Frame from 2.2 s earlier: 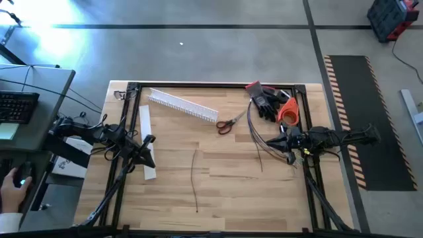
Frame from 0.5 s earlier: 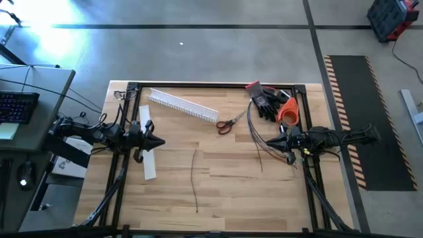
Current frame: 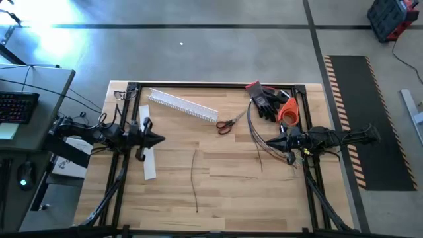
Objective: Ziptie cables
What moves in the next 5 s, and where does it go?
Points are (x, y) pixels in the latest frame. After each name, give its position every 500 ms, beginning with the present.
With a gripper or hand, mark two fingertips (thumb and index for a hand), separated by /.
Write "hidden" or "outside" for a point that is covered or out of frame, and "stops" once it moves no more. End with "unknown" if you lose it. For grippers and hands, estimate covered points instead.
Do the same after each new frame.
bundle of multicolored wires: (260, 138) (260, 138) (260, 138) (260, 138) (260, 138) (260, 138) (260, 138) (260, 138) (262, 133) (264, 126) (258, 132)
robot's left gripper: (165, 138)/(165, 138) (168, 132)/(168, 136) (171, 121)/(172, 126) (195, 112)/(197, 116) (230, 99)/(233, 102) (251, 104)/(256, 109) (249, 105)/(254, 109) (248, 109)/(250, 111) (254, 106)/(254, 106) (262, 93)/(262, 93) (253, 105)/(254, 105)

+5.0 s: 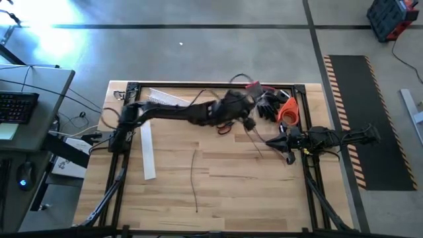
bundle of multicolored wires: (258, 132) (239, 143) (228, 151) (225, 158) (224, 166) (213, 166) (207, 166) stops
robot's left gripper: (253, 105)/(254, 105) (223, 124)/(223, 124) (206, 140)/(206, 140) (205, 152)/(205, 152) (204, 165)/(204, 165) (180, 164)/(180, 164) (174, 164)/(175, 166) (175, 157)/(178, 161) (196, 149)/(198, 153) (192, 148)/(195, 153) (193, 151)/(194, 153)

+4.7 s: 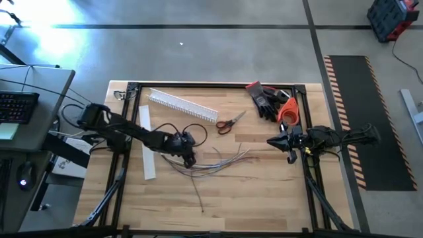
black zip tie: (194, 182) (194, 182) (192, 179) (192, 177) (192, 175) stops
robot's left gripper: (192, 150)/(195, 154) (194, 152)/(194, 152) (197, 147)/(197, 147) (196, 145)/(196, 145) (196, 142)/(196, 142) (196, 140)/(196, 140) (196, 140)/(196, 140) (194, 139)/(197, 142) (195, 139)/(198, 143) (196, 141)/(199, 145) (201, 143)/(203, 148)

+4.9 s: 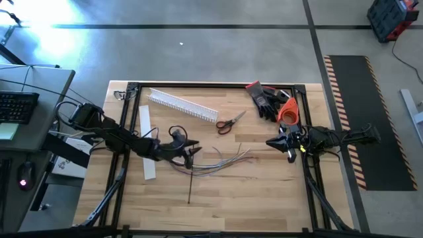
robot's left gripper: (200, 143)/(202, 147) (203, 148)/(204, 153) (200, 152)/(201, 158) (193, 144)/(194, 149) stops
robot's right gripper: (266, 143)/(266, 143) (266, 143)/(266, 142) (266, 142)/(266, 142) (253, 153)/(253, 152) (222, 173)/(222, 172) (213, 160)/(213, 156) (240, 152)/(240, 152) (234, 147)/(234, 147) (219, 155)/(219, 153) (222, 166)/(219, 156) (228, 164)/(226, 160)

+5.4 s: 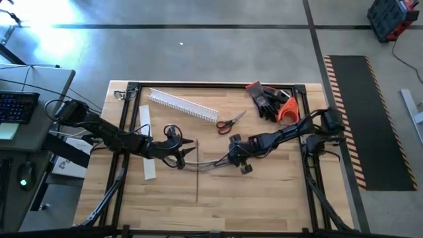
bundle of multicolored wires: (212, 163) (222, 159) (232, 154) (238, 152) (238, 151) (236, 152) (229, 153) stops
black zip tie: (198, 171) (210, 167) (222, 163) (229, 161) (229, 161) (227, 161) (221, 162) stops
robot's left gripper: (194, 142)/(196, 147) (194, 142)/(195, 148) (194, 142)/(195, 147) (199, 153)/(200, 158) (201, 155)/(200, 159) (197, 153)/(196, 156) (185, 156)/(185, 157) (184, 150)/(183, 156) (202, 150)/(203, 156) (212, 154)/(212, 160) (213, 157)/(213, 163)
robot's right gripper: (233, 156)/(233, 156) (257, 148)/(257, 148) (259, 145)/(259, 140) (232, 173)/(230, 166) (230, 175)/(228, 167) (230, 175)/(228, 168) (222, 180)/(220, 172) (227, 180)/(223, 172) (225, 182)/(220, 175) (221, 181)/(216, 176) (215, 174)/(215, 173)

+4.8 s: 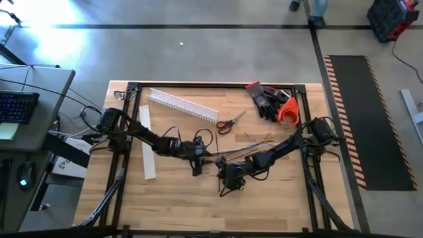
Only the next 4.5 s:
black zip tie: (218, 161) (220, 157) (220, 152) stops
hand on the right: outside outside outside outside outside (297, 14)/(298, 17) (254, 19)/(257, 22) (204, 6)/(206, 9) (185, 14)/(188, 17) outside
robot's left gripper: (212, 157)/(212, 162) (211, 160)/(210, 166) (214, 159)/(214, 165) (219, 156)/(219, 162) (219, 161)/(219, 161) (219, 162)/(219, 162) (218, 165)/(218, 165) stops
robot's right gripper: (218, 177)/(217, 176) (216, 167)/(216, 167) (219, 160)/(219, 160) (215, 161)/(215, 161) (216, 162)/(216, 162) (217, 163)/(217, 163) (220, 167)/(220, 161) (224, 148)/(227, 143) (221, 144)/(226, 138) (220, 142)/(223, 137)

